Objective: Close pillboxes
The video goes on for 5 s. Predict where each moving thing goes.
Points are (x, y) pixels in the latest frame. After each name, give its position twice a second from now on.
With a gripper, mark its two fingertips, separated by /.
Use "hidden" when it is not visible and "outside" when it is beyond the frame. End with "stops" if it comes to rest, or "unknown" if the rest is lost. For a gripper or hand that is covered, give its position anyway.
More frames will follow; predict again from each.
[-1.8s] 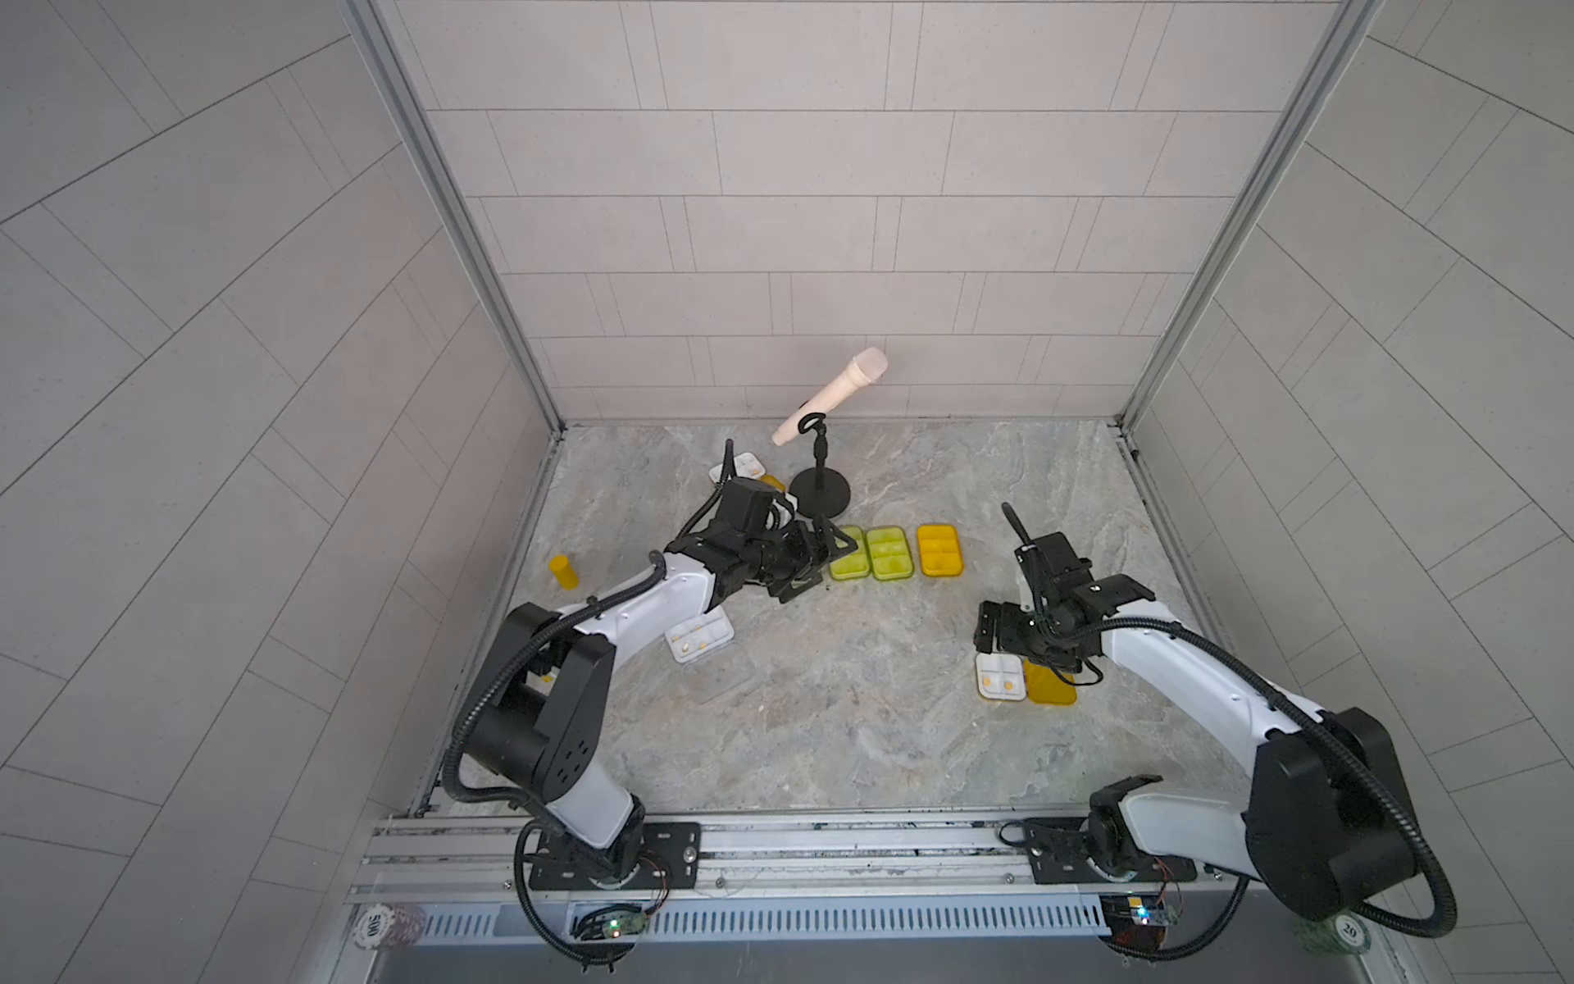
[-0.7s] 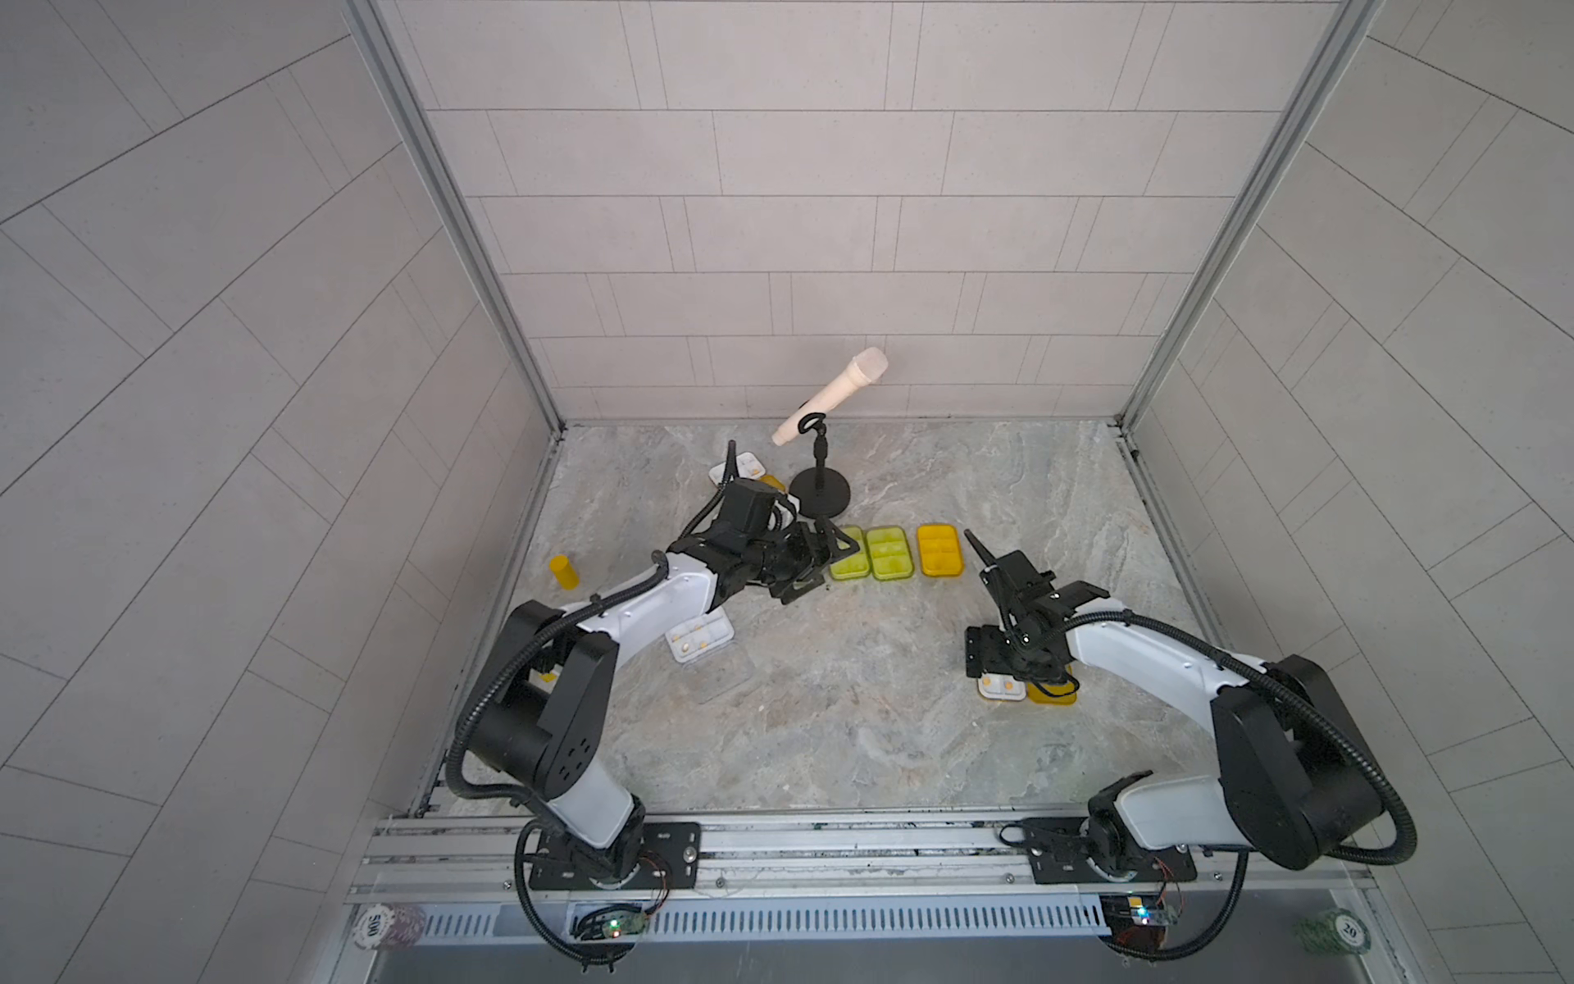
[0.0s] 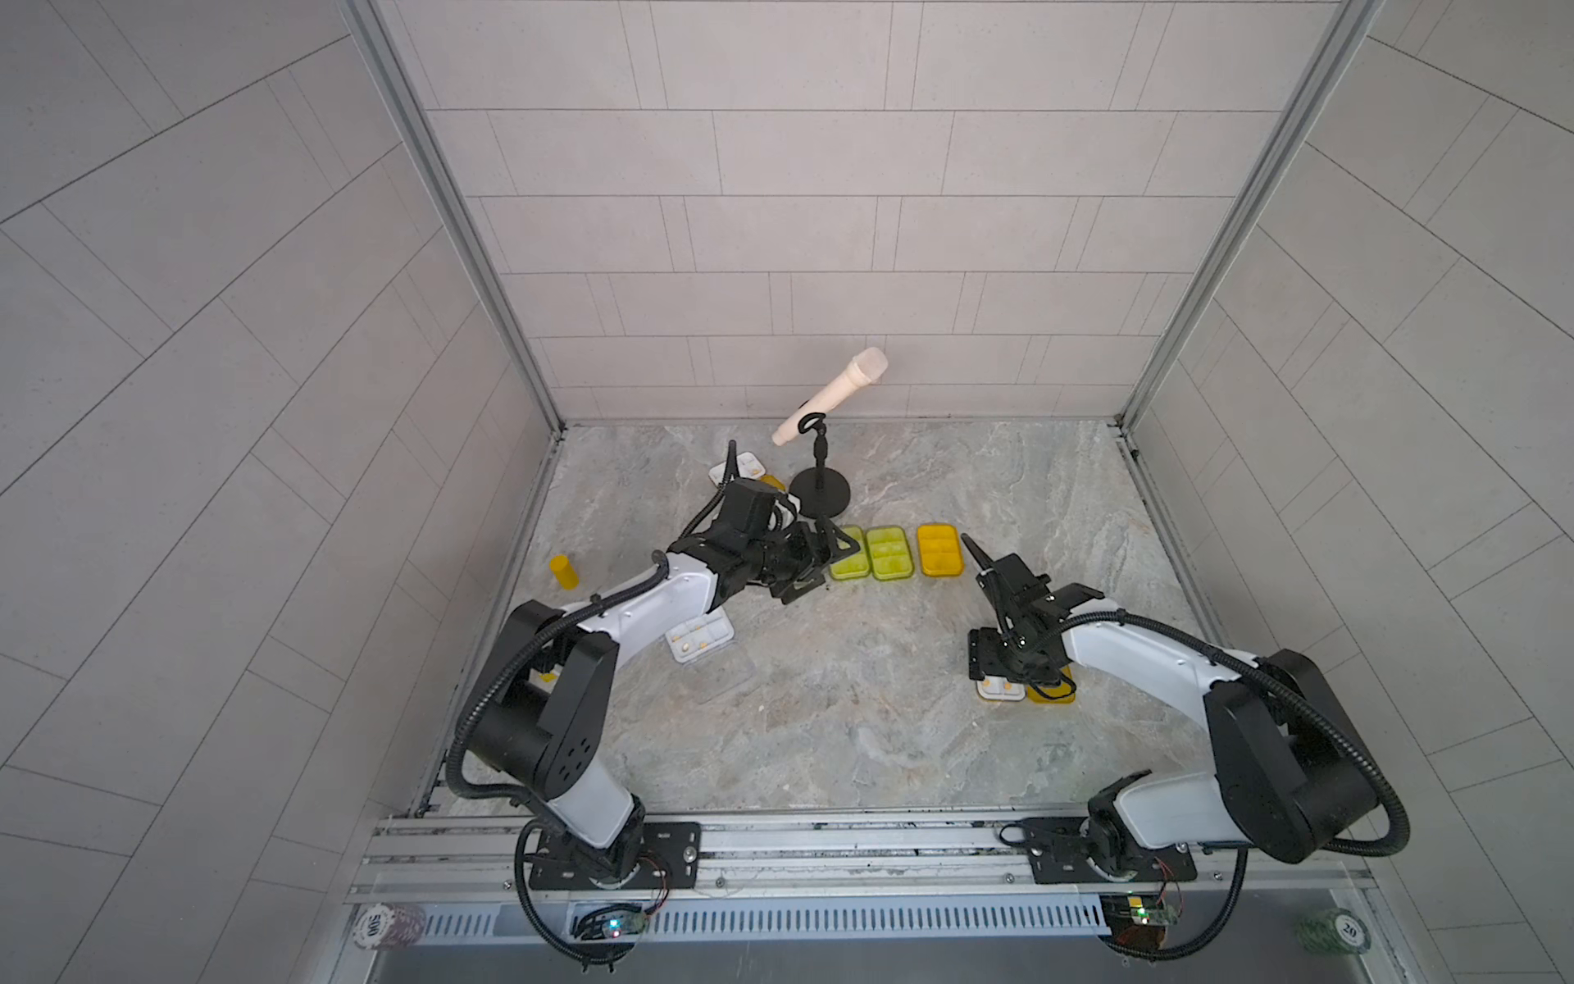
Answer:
white pillbox with yellow lid: (1026, 679) (1024, 679) (1017, 677) (1016, 676) (1015, 676) (1009, 672) (959, 658) (922, 647) stops
left gripper: (824, 581)/(858, 544) (824, 581)/(858, 544) (824, 581)/(858, 544) (824, 581)/(858, 544) (824, 581)/(858, 544) (824, 581)/(858, 544) (804, 576)/(839, 537) (782, 566)/(817, 524) (795, 574)/(829, 533) (825, 603)/(862, 567) (851, 642)/(892, 612)
right gripper: (971, 676)/(971, 632) (969, 676)/(969, 634) (957, 673)/(955, 627) (954, 677)/(952, 633) (953, 681)/(950, 637) (950, 681)/(943, 637) (900, 667)/(896, 624) (862, 655)/(859, 613) (885, 649)/(883, 606) (931, 648)/(932, 606) (929, 639)/(944, 604)

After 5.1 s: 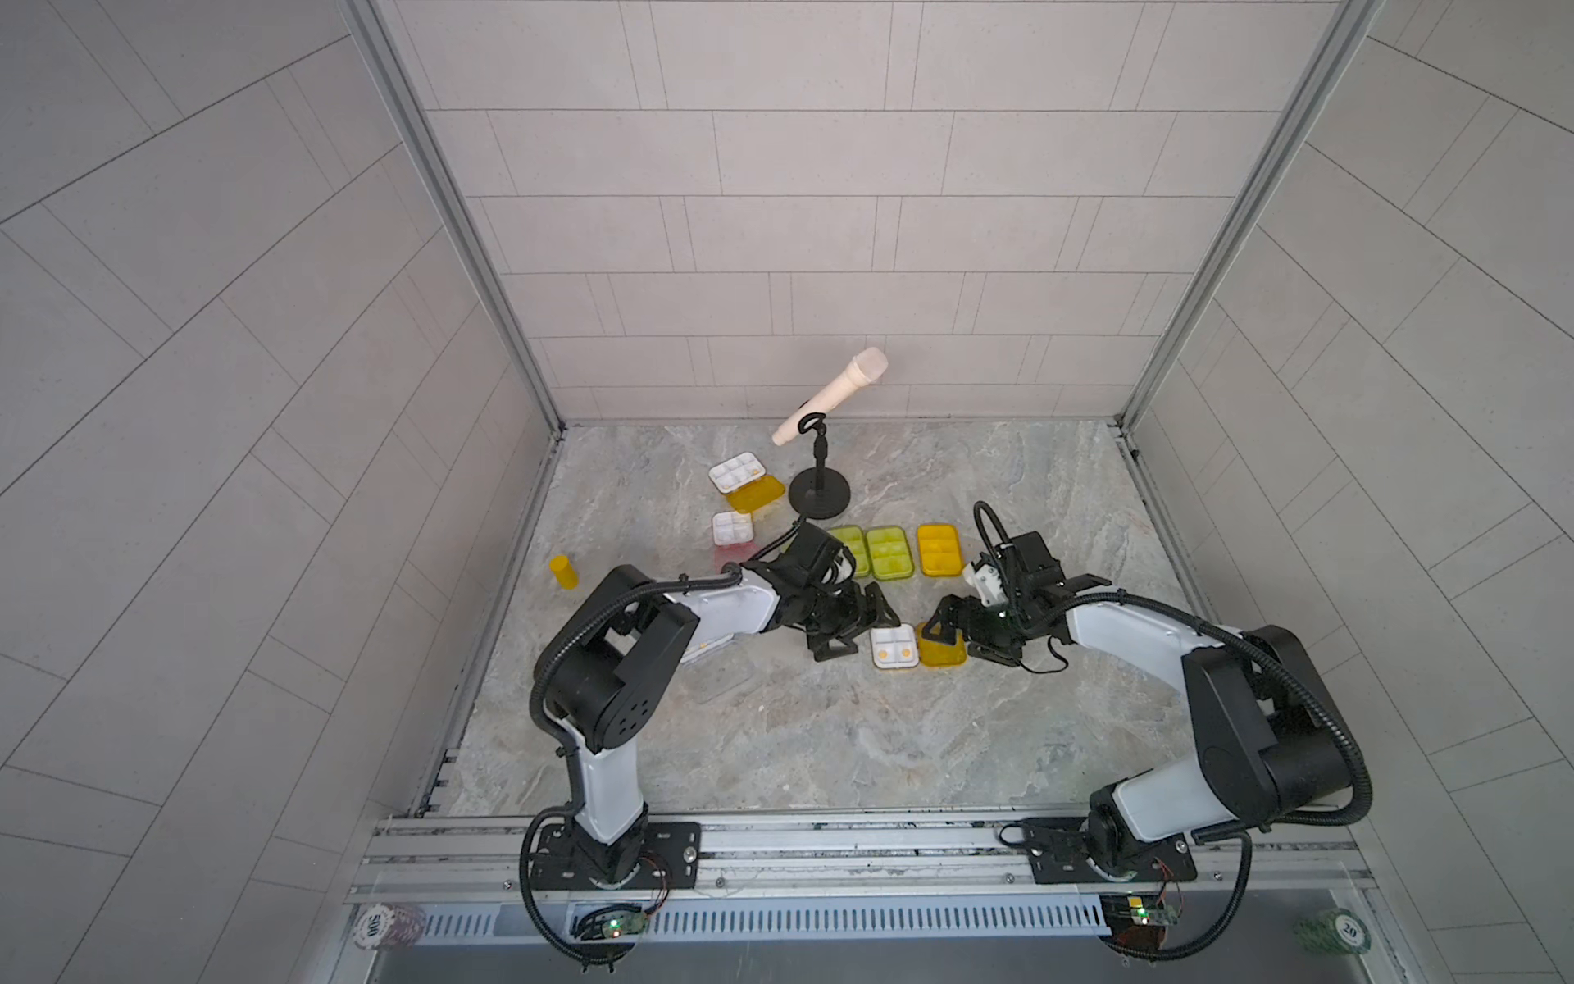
left gripper: (856, 649)/(898, 620) (861, 651)/(903, 621) (867, 652)/(909, 622) (869, 651)/(910, 622) (860, 639)/(899, 608) (816, 596)/(853, 559) stops
right gripper: (927, 635)/(947, 600) (943, 640)/(938, 610) (958, 646)/(929, 620) (959, 643)/(922, 616) (943, 634)/(907, 608) (910, 622)/(880, 601) (882, 628)/(871, 605) (887, 650)/(880, 606) (884, 653)/(877, 609) (879, 652)/(871, 607) (869, 662)/(860, 618)

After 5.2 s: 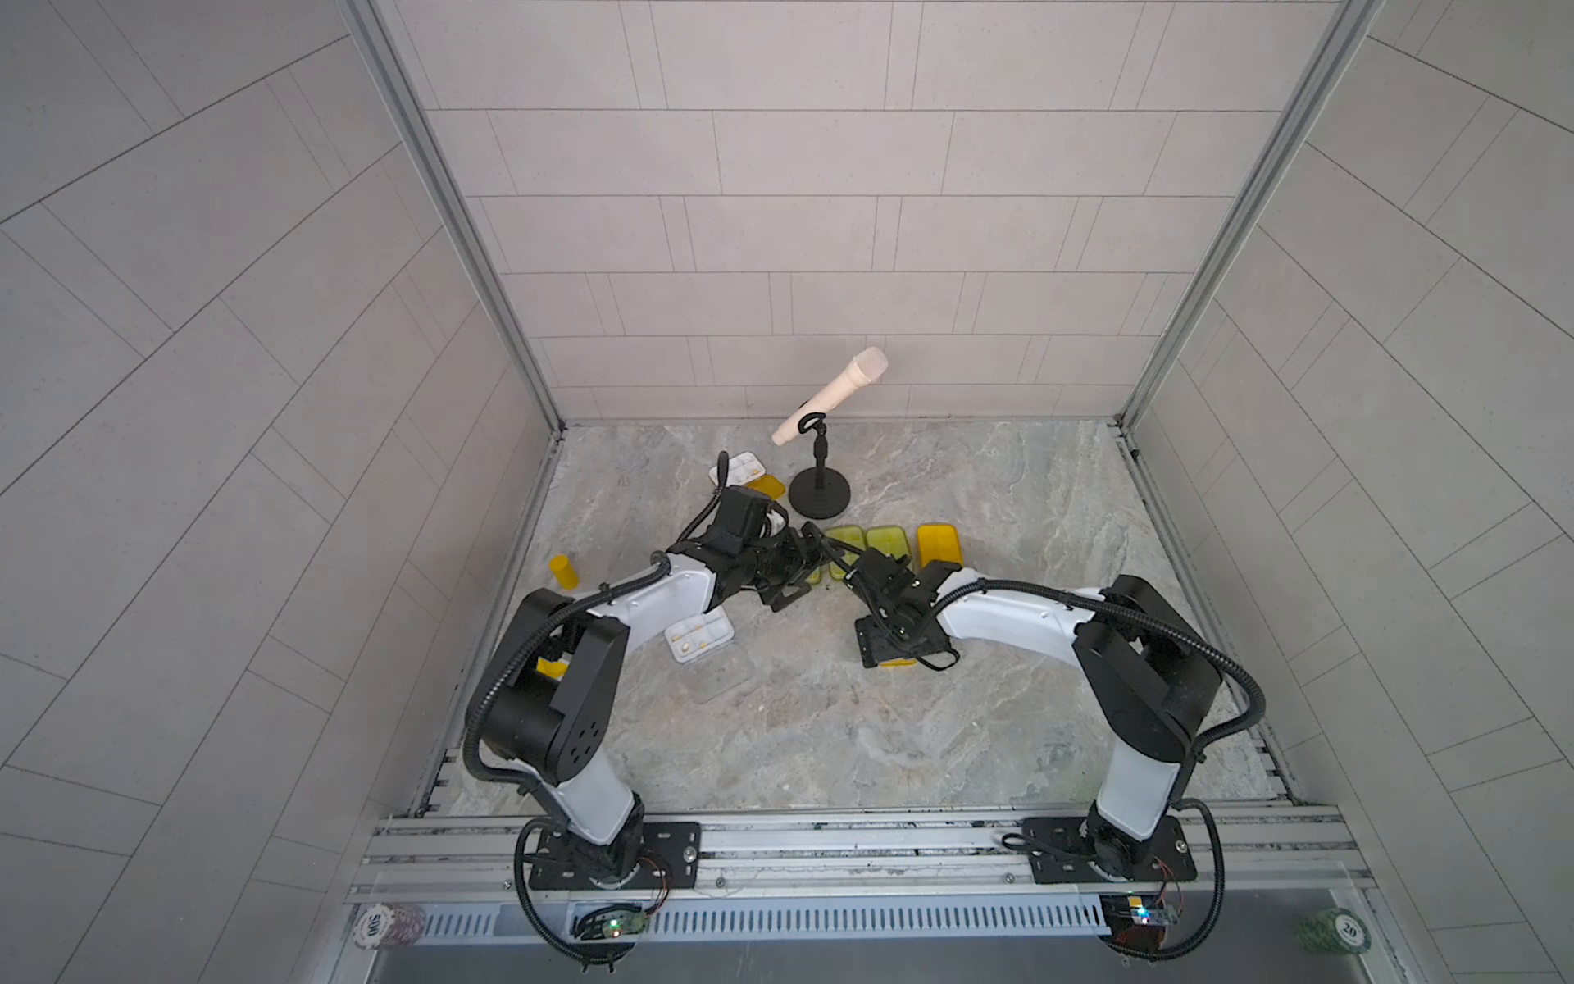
white pillbox with yellow lid: (893, 642) (920, 631) (952, 615) stops
white pillbox with clear lid: (706, 647) (706, 647) (706, 647) (706, 647) (706, 647) (706, 647) (706, 647) (721, 653) (747, 664) (767, 672) (767, 672)
left gripper: (809, 590)/(844, 553) (809, 590)/(844, 553) (799, 586)/(833, 548) (750, 563)/(782, 520) (693, 562)/(721, 520) (671, 601)/(702, 557) (667, 610)/(701, 566) (682, 632)/(717, 585) (704, 655)/(740, 609) (721, 669)/(759, 623) (721, 665)/(760, 620)
right gripper: (866, 667)/(856, 622) (896, 650)/(889, 607) (928, 631)/(922, 591) (929, 626)/(922, 582) (928, 625)/(922, 581) (935, 635)/(928, 588) (939, 639)/(931, 592) (926, 641)/(918, 595) (891, 644)/(884, 601) (853, 650)/(846, 608) (814, 659)/(807, 622)

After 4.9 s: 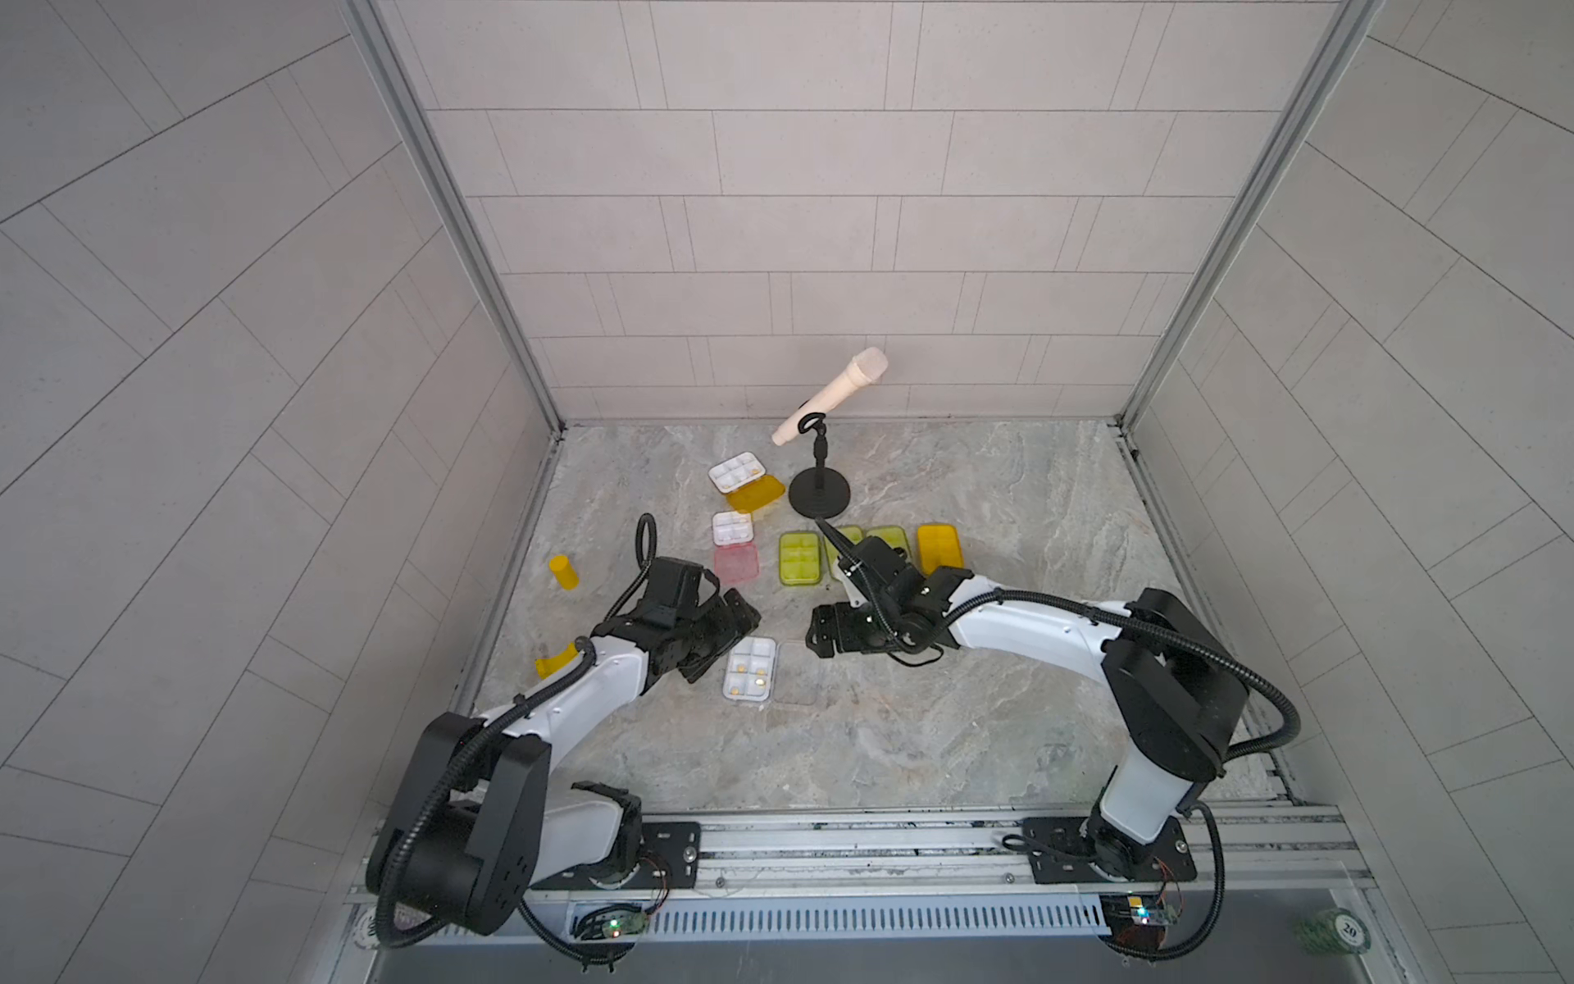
left gripper: (721, 662)/(760, 617) (721, 676)/(760, 632) (728, 674)/(765, 630) (731, 675)/(768, 631) (728, 673)/(765, 629) (705, 657)/(739, 612) (688, 631)/(720, 585) (699, 564)/(728, 521) (704, 526)/(725, 479) stops
right gripper: (817, 657)/(812, 615) (804, 669)/(787, 652) (817, 674)/(780, 654) (810, 664)/(770, 646) (801, 655)/(760, 638) (788, 648)/(748, 632) (776, 643)/(740, 625) (769, 647)/(751, 613) (760, 664)/(749, 620) (761, 681)/(749, 637) (762, 690)/(748, 646)

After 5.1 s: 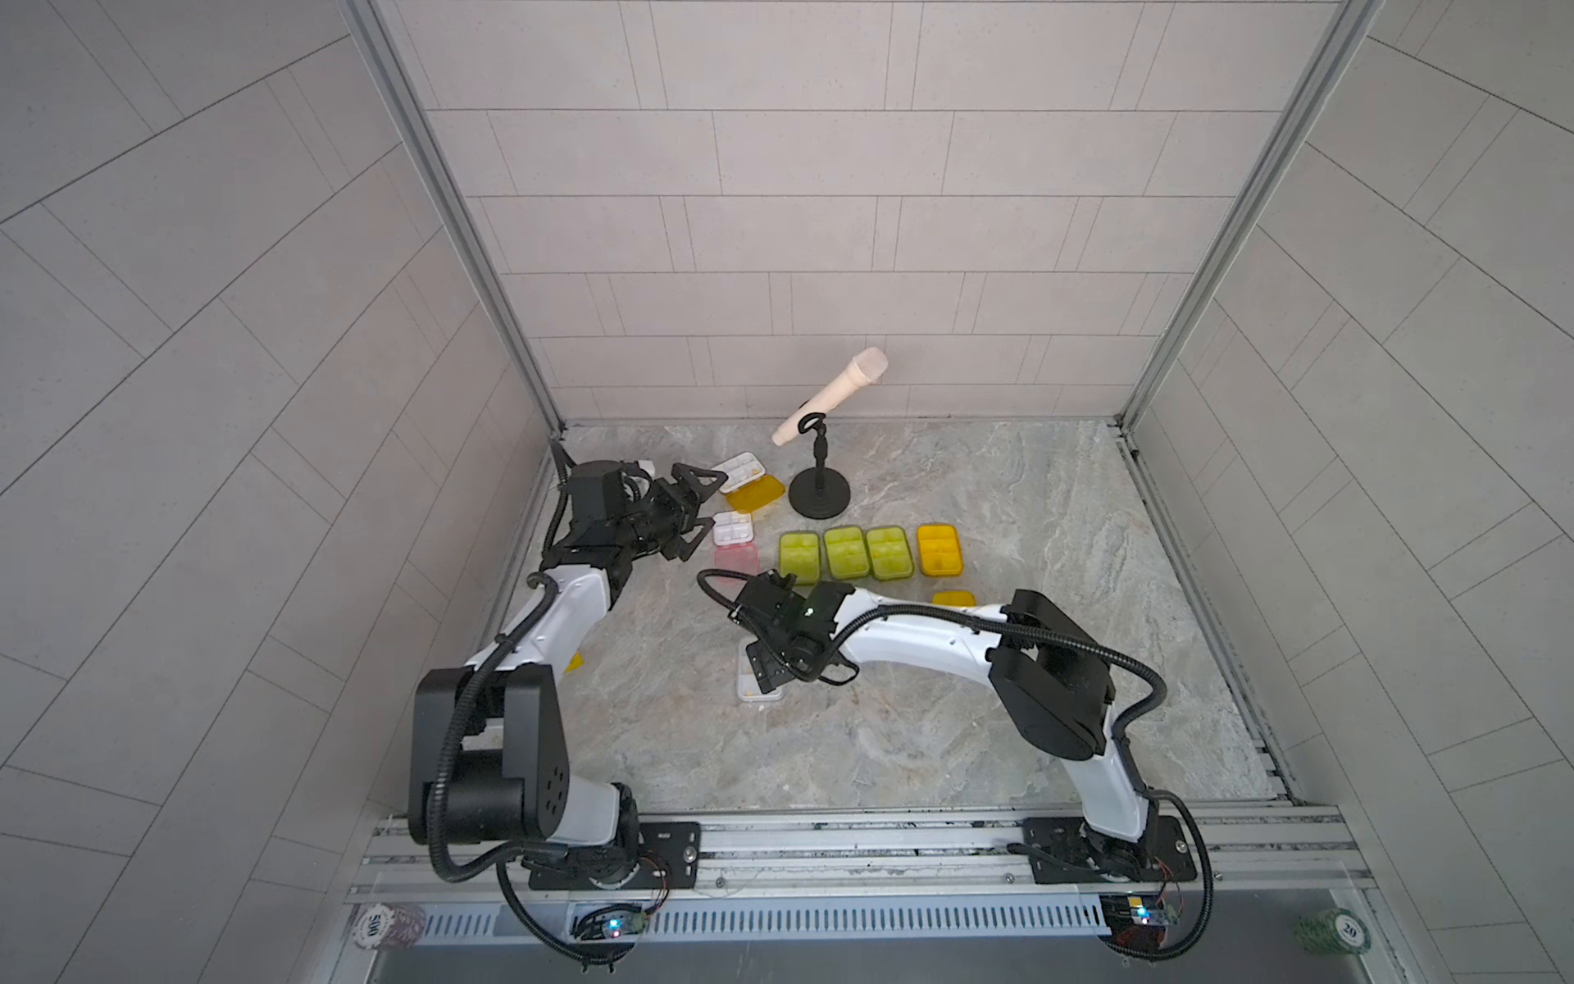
white pillbox with clear lid: (760, 669) (760, 669) (761, 669) (764, 669) (811, 656) (872, 624) (890, 617) stops
left gripper: (713, 524)/(725, 475) (713, 524)/(725, 475) (708, 525)/(720, 478) (703, 526)/(716, 480) (703, 526)/(716, 480) (703, 527)/(716, 480) (703, 529)/(718, 482) (712, 529)/(720, 486) (721, 529)/(721, 490) (730, 529)/(723, 494) (753, 533)/(752, 501)
right gripper: (762, 691)/(748, 647) (753, 689)/(738, 645) (742, 693)/(727, 650) (735, 694)/(720, 653) (784, 679)/(772, 635) (842, 639)/(835, 597) (861, 635)/(853, 593) (868, 630)/(861, 587) (876, 625)/(868, 581) stops

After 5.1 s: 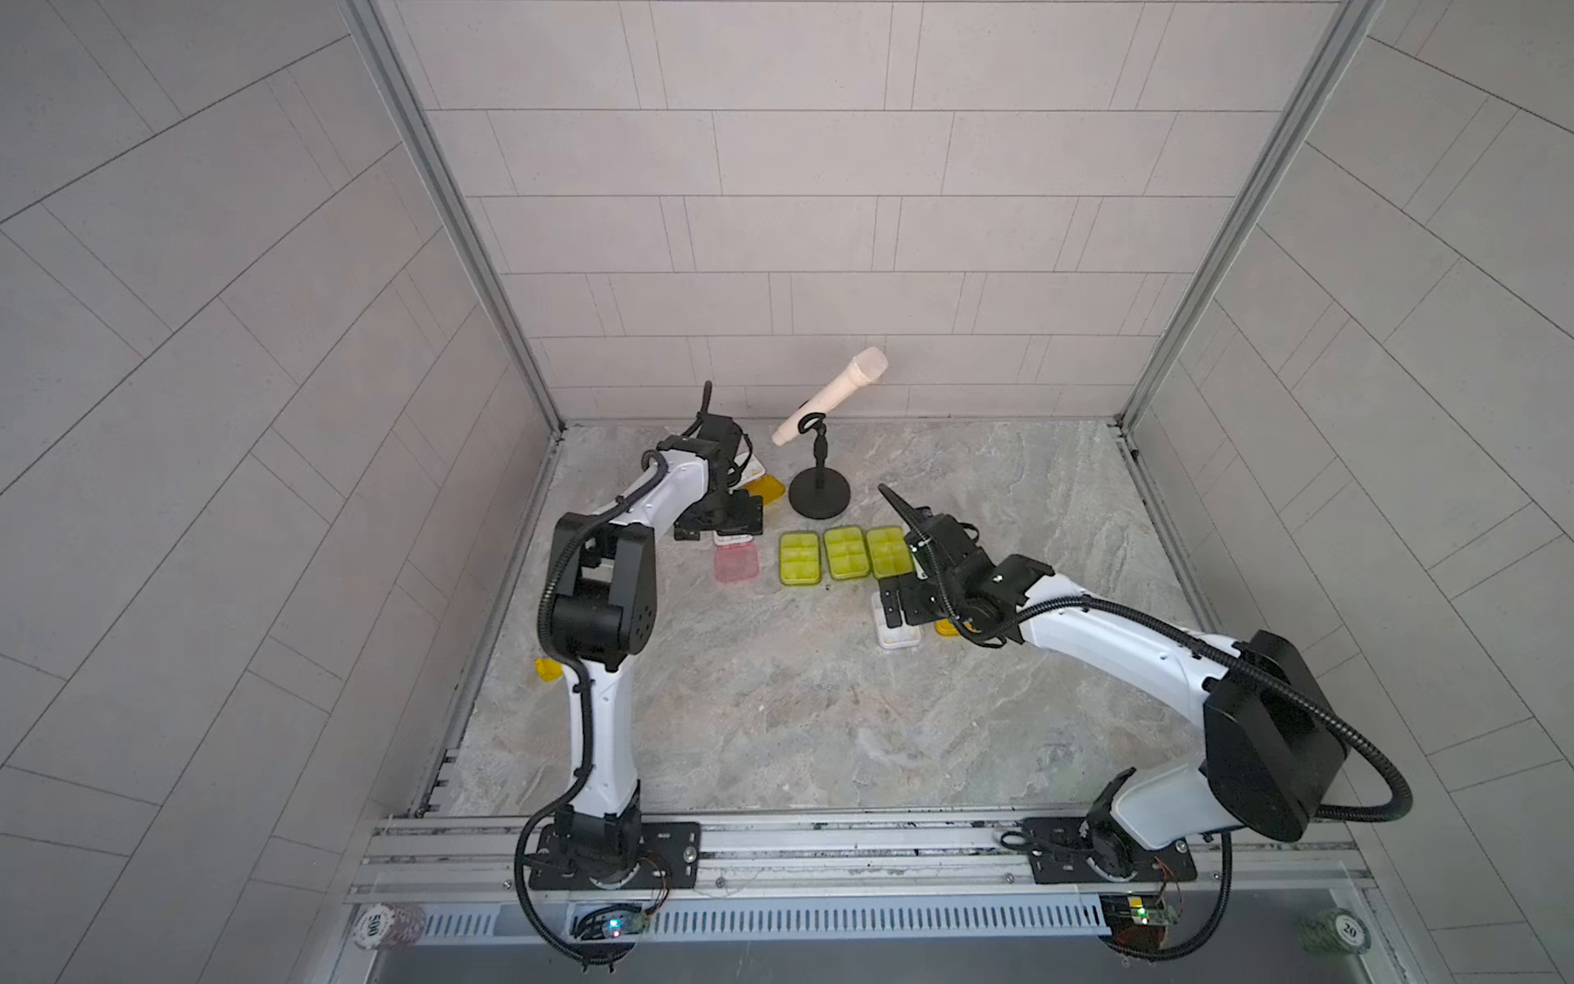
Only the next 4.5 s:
white pillbox with pink lid: (735, 546) (735, 546) (735, 546) (733, 549) (727, 556) (715, 573) (721, 605) (734, 635) (748, 666) (750, 672)
left gripper: (758, 534)/(758, 502) (767, 534)/(767, 502) (766, 535)/(766, 503) (762, 539)/(762, 507) (756, 546)/(755, 514) (746, 562)/(743, 530) (755, 592)/(751, 558) (771, 621)/(767, 585) (786, 651)/(784, 612) (784, 672)/(782, 632)

